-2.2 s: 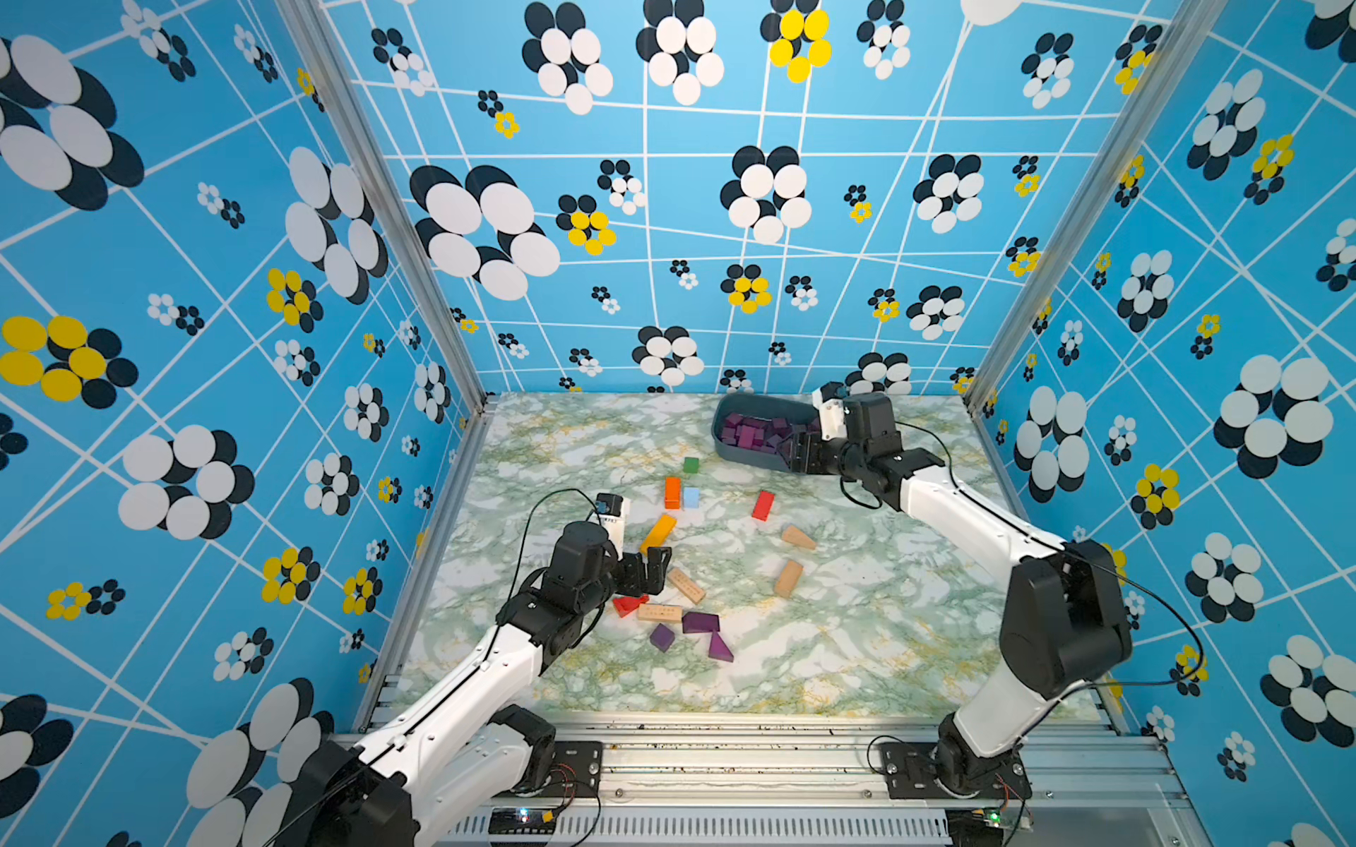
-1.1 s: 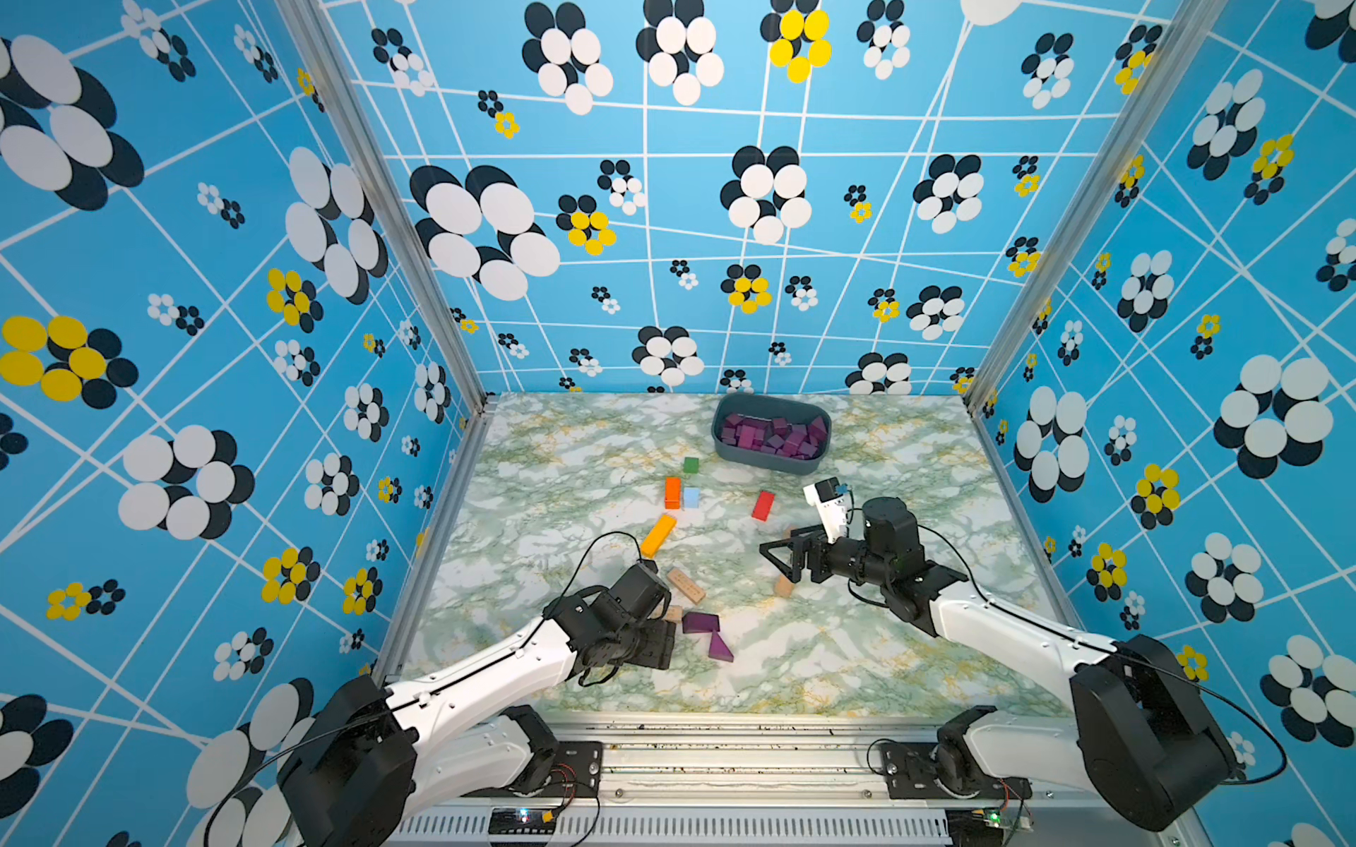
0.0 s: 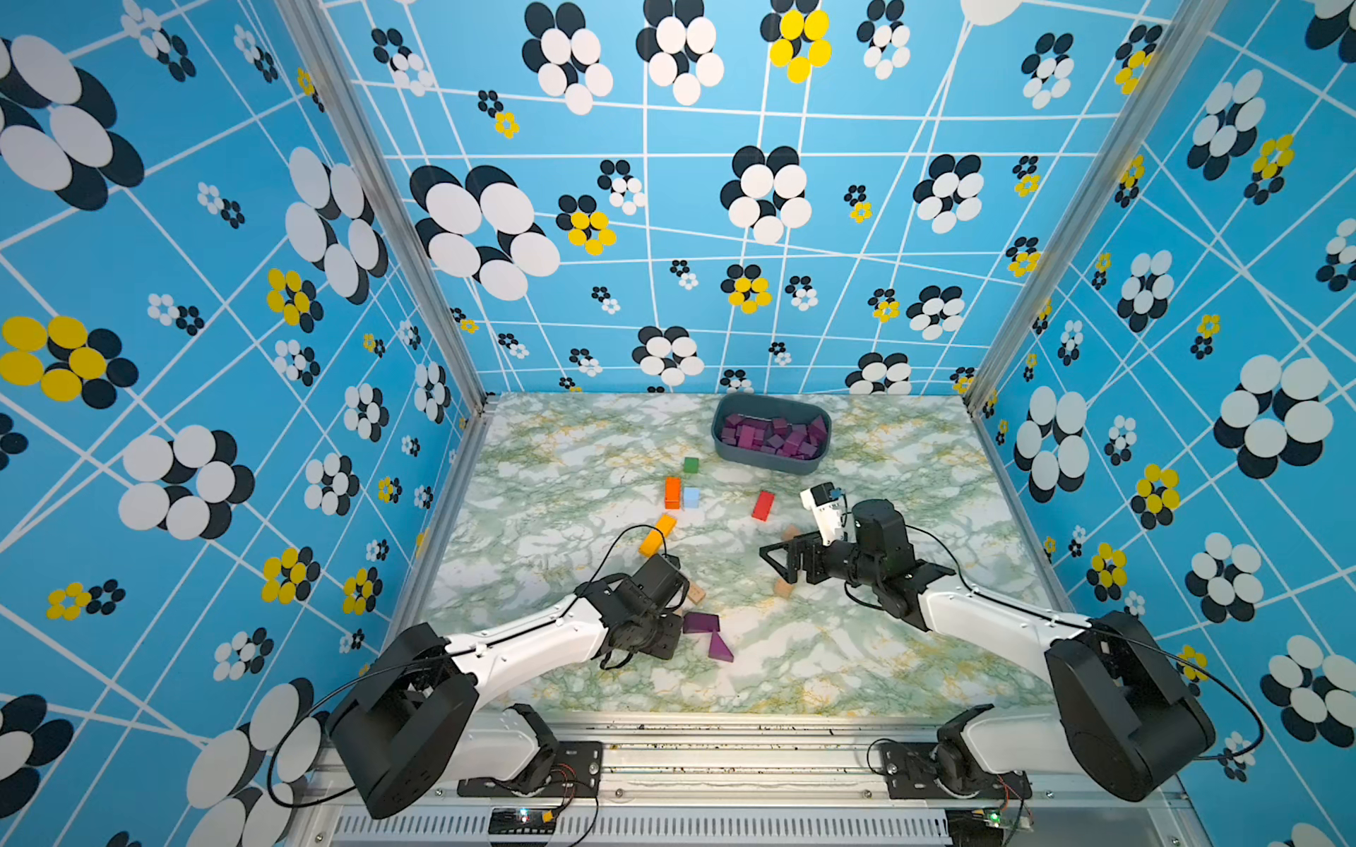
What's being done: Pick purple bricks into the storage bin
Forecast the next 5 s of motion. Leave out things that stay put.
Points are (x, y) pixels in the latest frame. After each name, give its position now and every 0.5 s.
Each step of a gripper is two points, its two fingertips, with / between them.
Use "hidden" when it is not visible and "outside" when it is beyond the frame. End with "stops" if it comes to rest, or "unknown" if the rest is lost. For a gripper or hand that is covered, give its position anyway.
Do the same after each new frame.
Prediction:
robot's left gripper: (655, 632)/(674, 639) (666, 622)/(682, 627) (704, 546)/(720, 551) (729, 471)/(743, 474) (747, 441)/(760, 443) (734, 417)/(774, 425) (711, 443)/(754, 455) (651, 501)/(699, 516) (620, 550)/(668, 567) stops
robot's right gripper: (761, 551)/(793, 541) (765, 552)/(800, 543) (787, 540)/(826, 538) (801, 537)/(842, 540) (804, 539)/(845, 544) (800, 547)/(841, 554) (797, 545)/(836, 549) (757, 571)/(797, 553) (737, 605)/(769, 583) (733, 637)/(756, 619) (716, 657)/(739, 634)

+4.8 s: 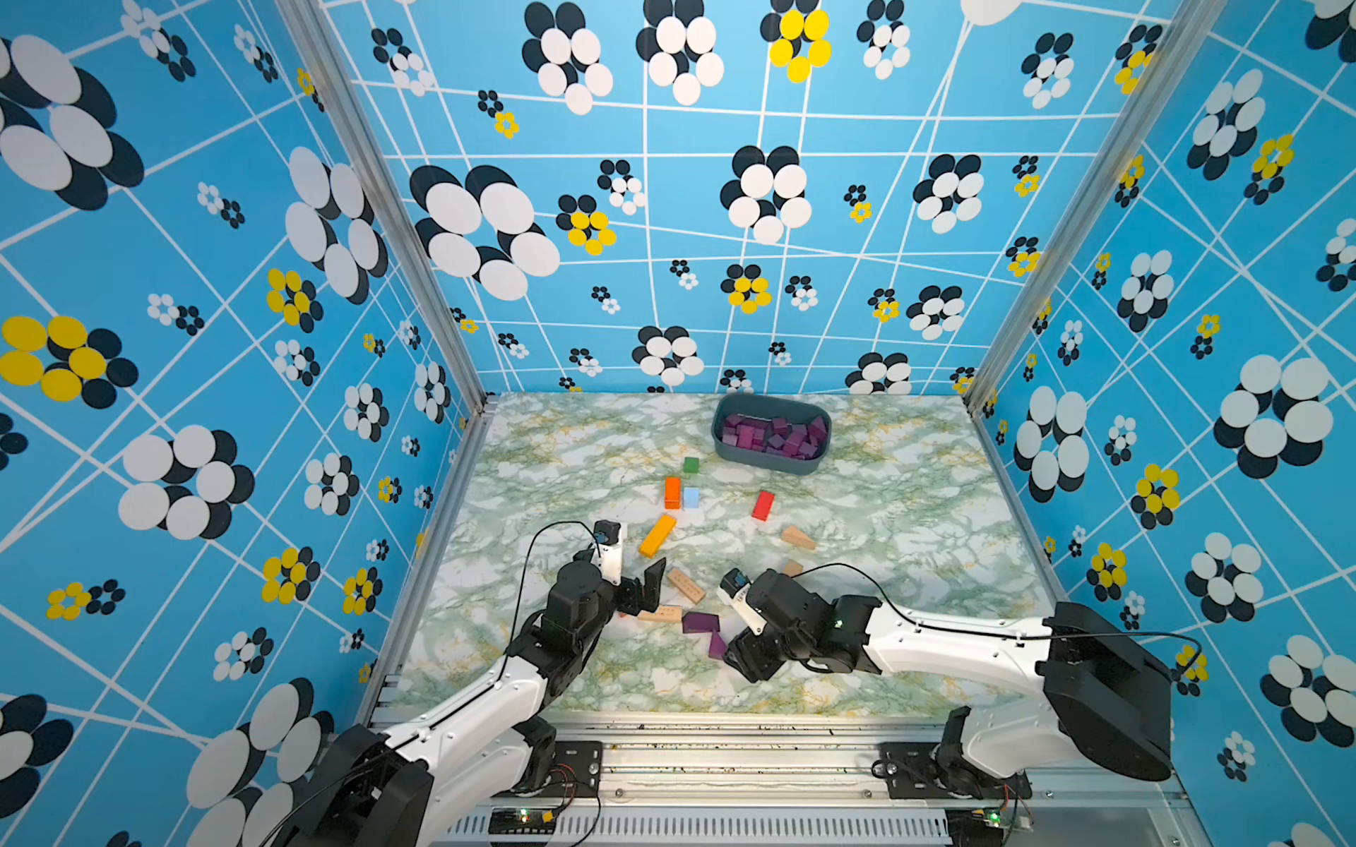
purple triangular brick: (718, 648) (718, 648) hidden hidden hidden hidden hidden (788, 440) stops
robot's left gripper: (615, 548)/(664, 561) (609, 547)/(659, 560) (605, 549)/(655, 560) (603, 549)/(653, 560) (603, 551)/(653, 562) (610, 557)/(659, 569) (634, 555)/(678, 575) (660, 559)/(699, 583) (677, 602)/(703, 622) (695, 604)/(714, 618) (702, 602)/(715, 611)
robot's right gripper: (725, 659)/(748, 636) (712, 658)/(735, 636) (710, 655)/(730, 637) (713, 647)/(726, 636) (720, 596)/(733, 590) (755, 440)/(766, 442) (774, 402)/(800, 414) (800, 424)/(840, 431) (809, 492)/(846, 499) stops

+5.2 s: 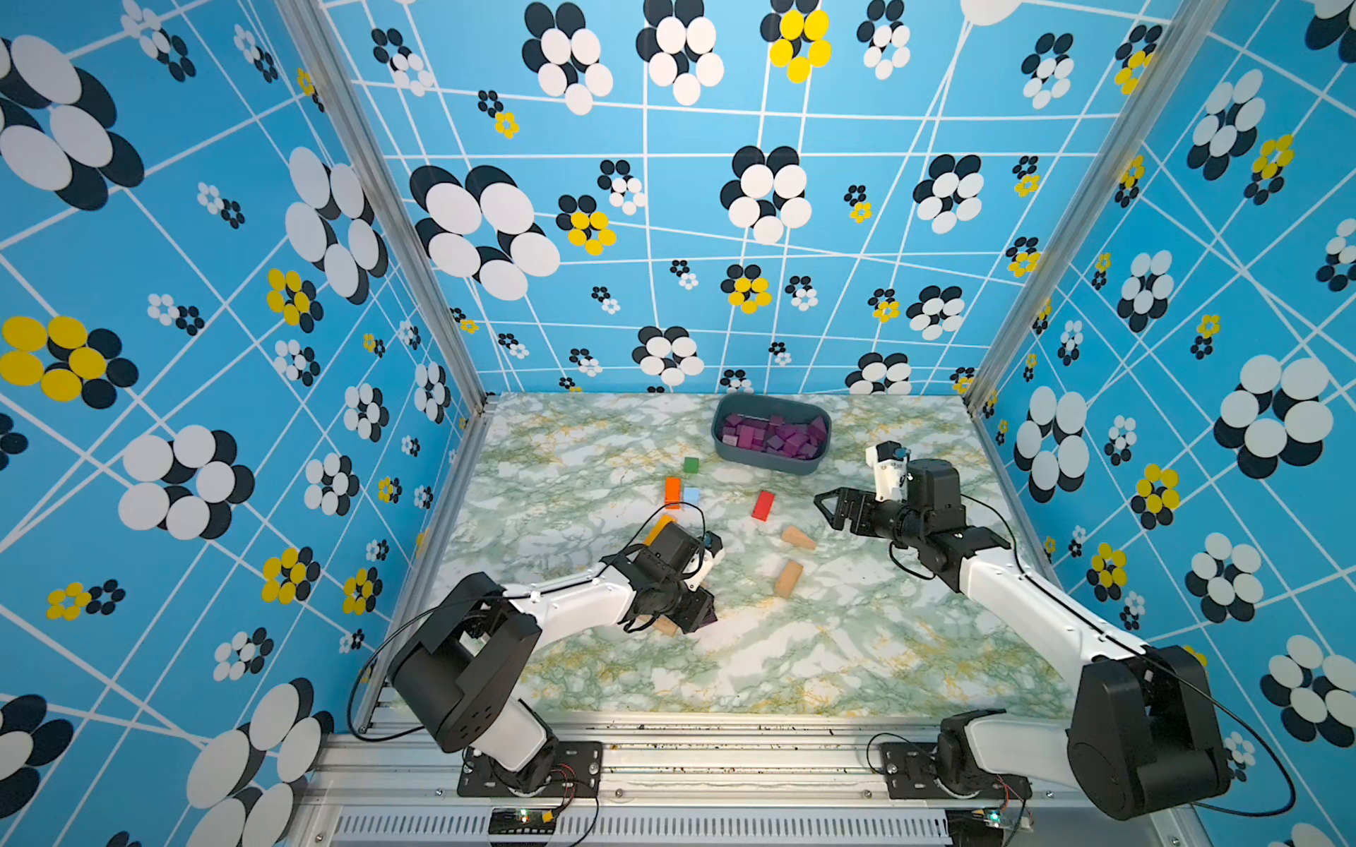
purple rectangular brick: (701, 616) hidden hidden hidden hidden hidden hidden (750, 434) stops
robot's left gripper: (694, 601)/(712, 614) (685, 609)/(705, 623) (692, 611)/(706, 620) (693, 603)/(707, 613) (727, 509)/(741, 517) (747, 449)/(761, 455) (736, 404)/(760, 414) (696, 426)/(738, 447) (561, 485)/(614, 491) (521, 524)/(574, 520) (544, 513)/(593, 513)
robot's right gripper: (816, 499)/(853, 505) (817, 502)/(854, 508) (819, 501)/(857, 506) (823, 504)/(863, 509) (826, 520)/(868, 526) (828, 536)/(869, 547) (829, 545)/(870, 558) (865, 520)/(917, 527) (910, 507)/(967, 518) (897, 514)/(949, 525) (898, 524)/(951, 535)

